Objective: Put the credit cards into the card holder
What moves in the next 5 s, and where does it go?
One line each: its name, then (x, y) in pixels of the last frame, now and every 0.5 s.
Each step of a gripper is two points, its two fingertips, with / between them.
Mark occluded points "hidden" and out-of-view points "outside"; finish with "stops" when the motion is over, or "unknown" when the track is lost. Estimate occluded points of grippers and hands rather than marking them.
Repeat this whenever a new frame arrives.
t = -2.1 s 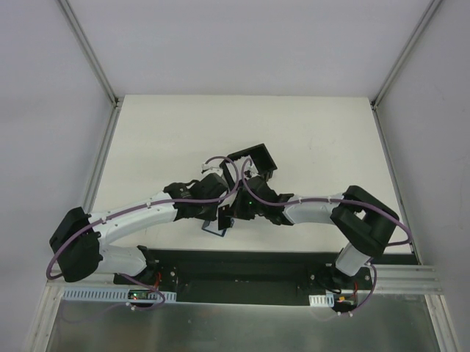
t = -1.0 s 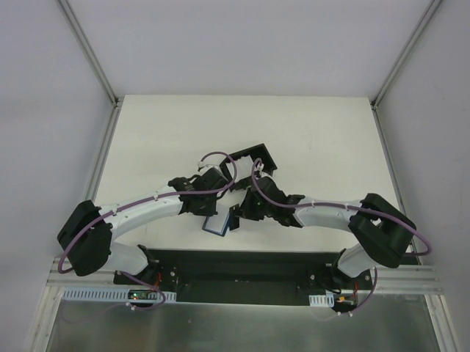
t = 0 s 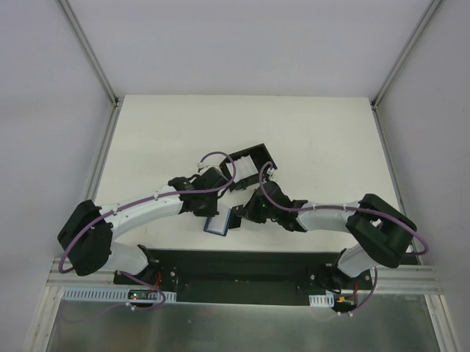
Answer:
blue card holder: (218, 222) (216, 221) (214, 221) (219, 221) (230, 221) stops
robot's left gripper: (213, 214)/(213, 214) (214, 215)/(214, 215) (214, 216)/(214, 216) (218, 217)/(218, 217) (223, 215)/(223, 215) (212, 219)/(212, 219) stops
robot's right gripper: (238, 214)/(238, 214) (234, 213)/(234, 213) (231, 213)/(231, 213) (229, 213)/(229, 213) (237, 211)/(237, 211) (224, 209)/(224, 209) (232, 218)/(232, 218) (234, 215)/(234, 215) stops

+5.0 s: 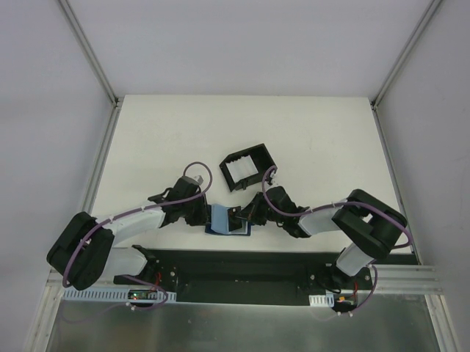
blue card holder: (228, 220) (227, 221) (233, 220) (236, 219) (238, 218) (238, 218) (237, 217) (238, 216) (238, 216) (234, 218) (232, 219)
black credit card: (235, 219) (235, 219) (237, 217) (240, 216) (240, 216) (237, 215) (235, 215) (233, 215) (230, 215) (225, 216) (224, 217)
robot's left gripper: (210, 222)/(212, 222) (210, 222)/(210, 222) (215, 224)/(215, 224) (218, 223)/(218, 223) (219, 221)/(219, 221) (219, 220)/(219, 220) (219, 219)/(219, 219) (219, 219)/(219, 219) (220, 218)/(220, 218) (218, 219)/(218, 219) (216, 220)/(216, 220)
robot's right gripper: (237, 215)/(237, 215) (237, 215)/(237, 215) (239, 213)/(239, 213) (240, 212)/(240, 212) (241, 213)/(241, 213) (237, 212)/(237, 212) (237, 211)/(243, 214) (234, 214)/(241, 216) (229, 215)/(235, 216) (235, 206)/(247, 207) (248, 177)/(265, 177)

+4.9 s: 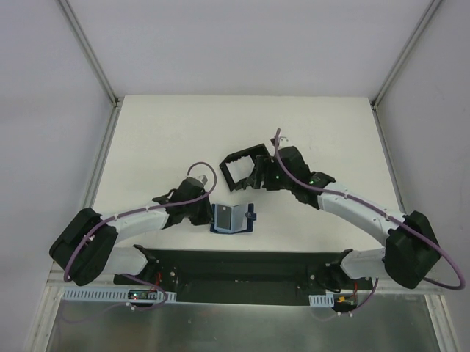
gold credit card: hidden hidden hidden hidden hidden hidden hidden hidden (257, 159) (252, 177) (238, 200)
robot's right gripper: (248, 181)/(264, 181) (243, 166)/(261, 164) (241, 160)/(259, 159) (237, 166)/(255, 166) (240, 165)/(255, 166) (243, 165)/(254, 166) (246, 164)/(252, 165) (250, 162)/(252, 162) (257, 153)/(257, 153) (253, 175)/(253, 175) (240, 199)/(240, 199)

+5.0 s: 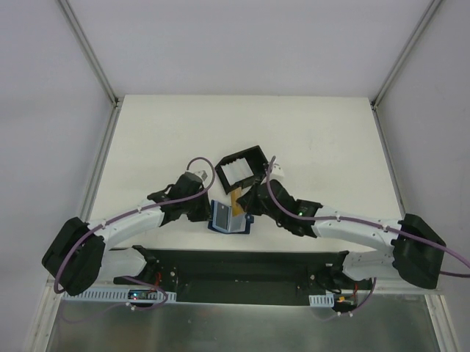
gold credit card: (237, 202) (227, 205) (219, 203) (219, 206) (221, 206) (224, 208) (223, 211) (223, 213) (225, 215) (231, 216) (237, 215)
robot's right gripper: (239, 200)/(239, 200) (228, 203)/(228, 203) (220, 201)/(220, 201) (220, 204)/(220, 204) (223, 205)/(223, 205) (226, 205)/(226, 205) (225, 208)/(225, 208) (224, 211)/(224, 211) (226, 214)/(226, 214) (228, 211)/(228, 211) (238, 211)/(238, 211)

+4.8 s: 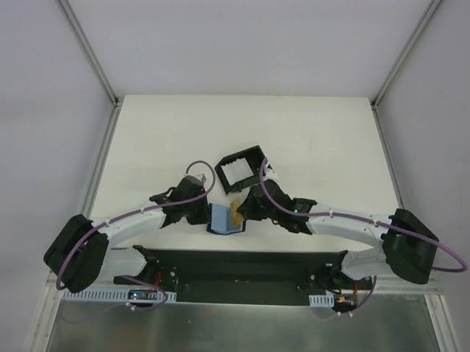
robot's right gripper: (238, 210)/(238, 210) (236, 216)/(236, 216) (234, 215)/(234, 215) (235, 214)/(235, 214) (236, 214)/(236, 214) (235, 216)/(235, 216) (235, 216)/(235, 216) (235, 216)/(235, 216) (234, 217)/(234, 217) (231, 216)/(231, 216) (228, 216)/(228, 216)

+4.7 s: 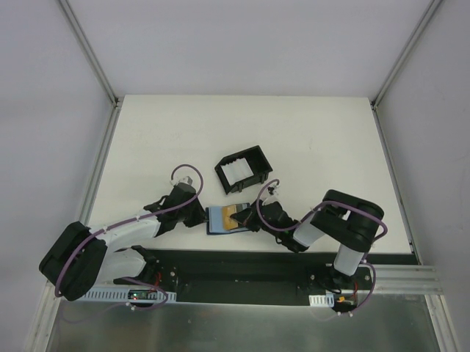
gold credit card: (231, 217) (230, 217) (228, 217) (225, 218) (222, 218) (221, 218) (220, 218) (219, 219) stops
robot's right gripper: (231, 216)/(231, 216) (227, 216)/(231, 218) (230, 214)/(239, 216) (223, 217)/(231, 218) (216, 216)/(223, 217) (222, 217)/(229, 218) (219, 218)/(227, 219) (228, 189)/(241, 188) (236, 159)/(253, 157) (238, 170)/(255, 168) (234, 172)/(251, 169)

